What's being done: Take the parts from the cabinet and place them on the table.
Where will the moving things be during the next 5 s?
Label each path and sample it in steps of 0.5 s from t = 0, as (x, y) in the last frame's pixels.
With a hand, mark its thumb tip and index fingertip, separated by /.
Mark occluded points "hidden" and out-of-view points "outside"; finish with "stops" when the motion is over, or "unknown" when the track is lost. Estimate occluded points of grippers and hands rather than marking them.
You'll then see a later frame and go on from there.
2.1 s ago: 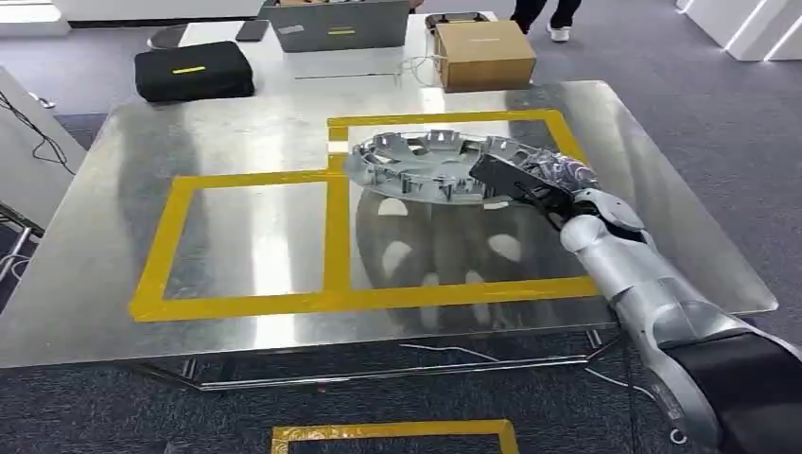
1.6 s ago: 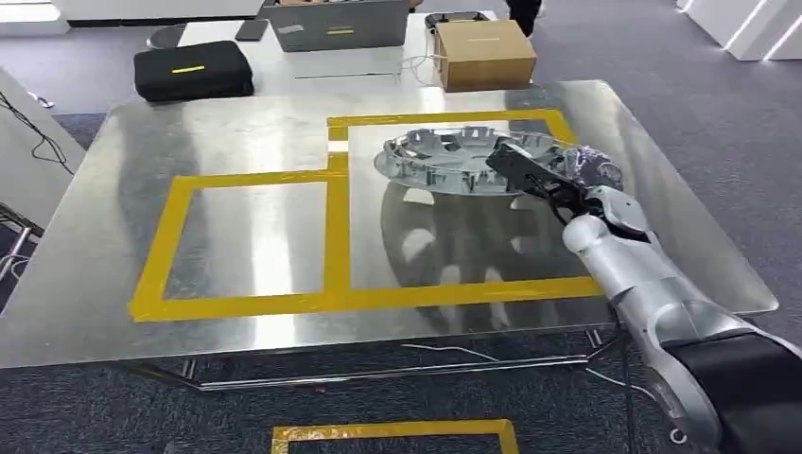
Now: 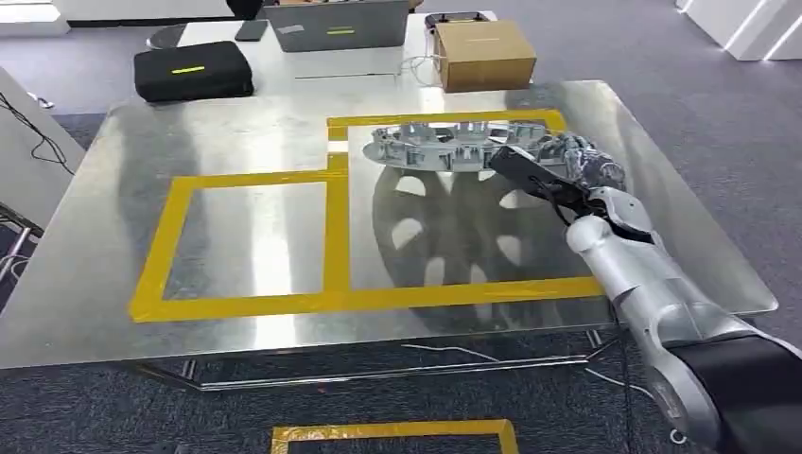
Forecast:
silver wheel cover: (464, 147) (460, 169) (460, 176) (461, 177) (461, 177) (464, 177) stops
right robot hand: (544, 148)/(561, 137) (542, 153)/(563, 135) (529, 139)/(582, 113) (527, 139)/(571, 114) (630, 80)/(711, 31) outside outside outside outside outside outside

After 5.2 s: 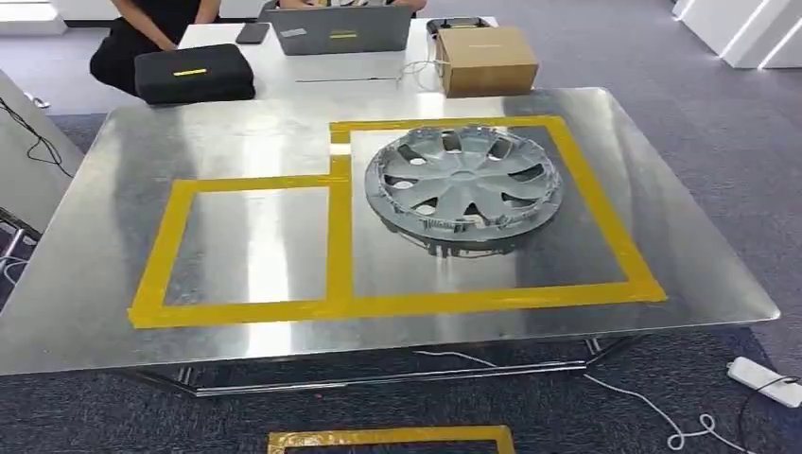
silver wheel cover: (464, 183) (464, 183) (464, 183) (465, 183) (466, 178) (460, 157) (454, 137) (452, 118) (444, 103) (452, 86) (449, 66)

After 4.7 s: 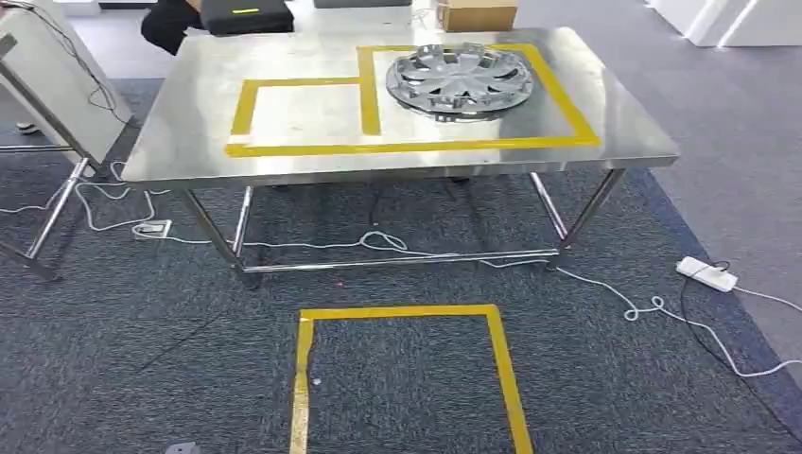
silver wheel cover: (459, 79) (442, 58) (440, 49) (437, 40) (441, 34) (451, 29) (499, 30) (581, 33) (592, 30) (538, 27) (447, 28)

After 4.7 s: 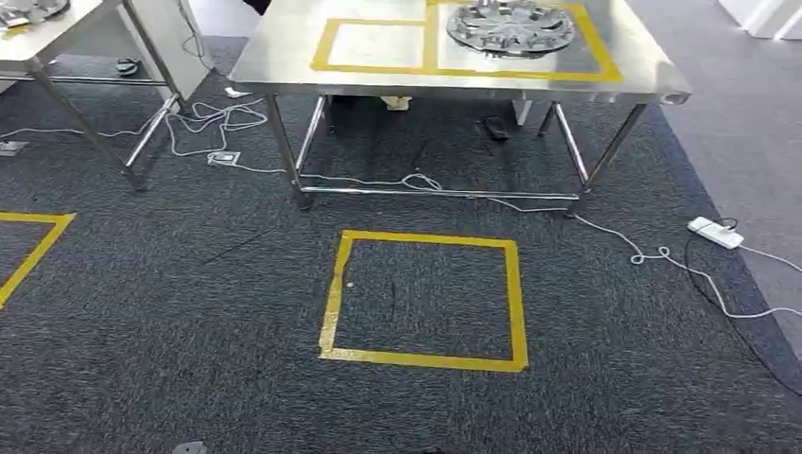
silver wheel cover: (510, 26) (405, 28) (300, 31) (195, 33) (92, 55) (10, 73) hidden hidden hidden hidden hidden

